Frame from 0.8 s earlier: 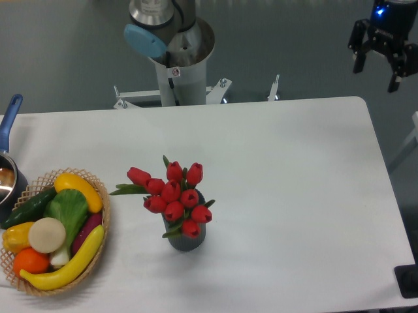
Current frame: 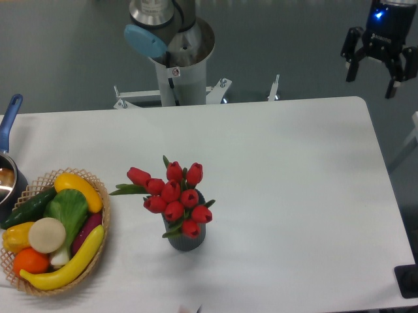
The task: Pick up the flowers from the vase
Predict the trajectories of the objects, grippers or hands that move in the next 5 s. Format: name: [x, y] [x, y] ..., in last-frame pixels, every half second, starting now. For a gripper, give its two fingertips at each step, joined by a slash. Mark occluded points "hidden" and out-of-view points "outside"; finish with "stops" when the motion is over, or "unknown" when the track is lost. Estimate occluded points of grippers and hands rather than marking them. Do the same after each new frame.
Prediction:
red tulip bouquet: [174, 199] [156, 189] [145, 181] [144, 177] stops
dark gray ribbed vase: [185, 220] [173, 212] [168, 208] stops
gripper: [387, 97]/[350, 82] [388, 96]/[349, 82] [376, 105]/[332, 94] [335, 129]/[292, 114] [280, 165]/[244, 142] [236, 186]/[206, 160] [205, 189]/[180, 162] [186, 197]/[163, 167] [170, 200]/[150, 169] [164, 203]/[145, 173] [158, 203]/[147, 185]

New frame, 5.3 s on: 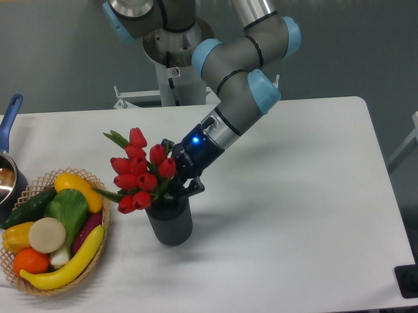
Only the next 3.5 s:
red tulip bouquet: [142, 176] [141, 177] [146, 175] [155, 164] [157, 137] [246, 114] [341, 122] [359, 136]
gripper: [158, 202]/[149, 186] [160, 201]/[150, 185] [162, 198]/[150, 182] [162, 190]/[148, 174] [161, 169]/[144, 151] [239, 148]/[215, 132] [335, 150]/[309, 138] [353, 167]/[326, 156]

